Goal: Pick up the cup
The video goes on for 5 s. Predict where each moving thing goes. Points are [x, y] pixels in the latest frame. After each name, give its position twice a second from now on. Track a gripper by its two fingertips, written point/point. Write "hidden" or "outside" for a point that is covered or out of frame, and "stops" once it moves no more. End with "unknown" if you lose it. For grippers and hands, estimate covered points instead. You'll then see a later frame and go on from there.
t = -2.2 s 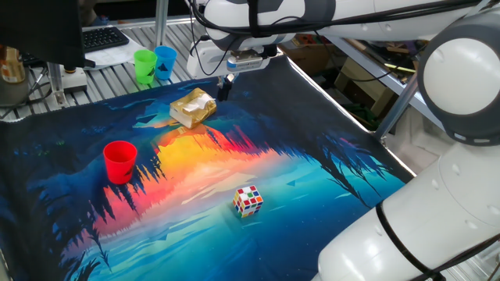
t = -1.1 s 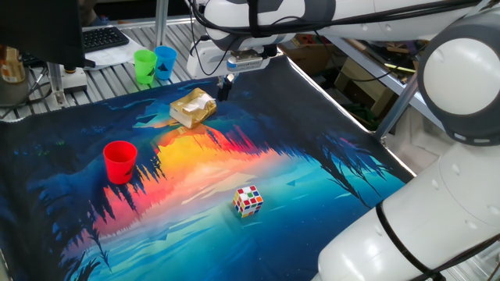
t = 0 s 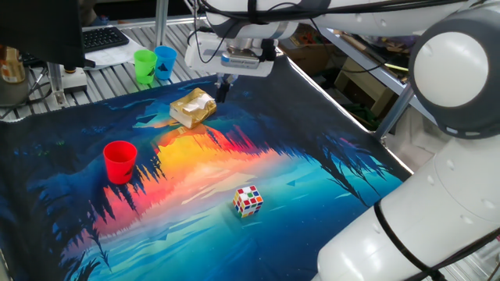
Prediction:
robot gripper: [217, 101]/[222, 102] [209, 104]/[213, 105] [195, 108]/[198, 108] [184, 108]/[188, 109] [178, 112]/[183, 112] stops

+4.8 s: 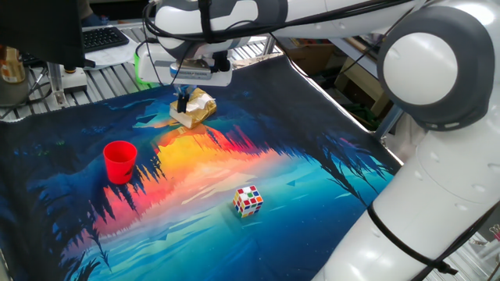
robot gripper: [179, 112]/[184, 112] [177, 113]/[182, 114] [162, 120]/[166, 120] [143, 132]/[148, 132] [135, 141]/[140, 141] [133, 148]/[137, 147] [130, 150]/[139, 148] [127, 150]/[143, 148] [123, 151]/[146, 148] [120, 152]/[150, 148] [116, 153]/[154, 148]

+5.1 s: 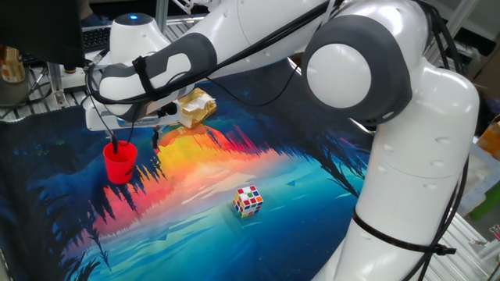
red plastic cup: [120, 162] [120, 162] [120, 162] [120, 162] [119, 162] [118, 162] [117, 164] [118, 163] [122, 159] [137, 148] [159, 140]
robot gripper: [116, 153]/[155, 148] [116, 157]/[154, 151] [116, 161]/[154, 155] [119, 161]/[151, 156] [124, 160]/[145, 157] [129, 159]/[139, 158] [131, 162]/[137, 161] [132, 161]/[136, 160] [135, 155]/[141, 154] [151, 143]/[156, 143] [172, 134]/[176, 134]

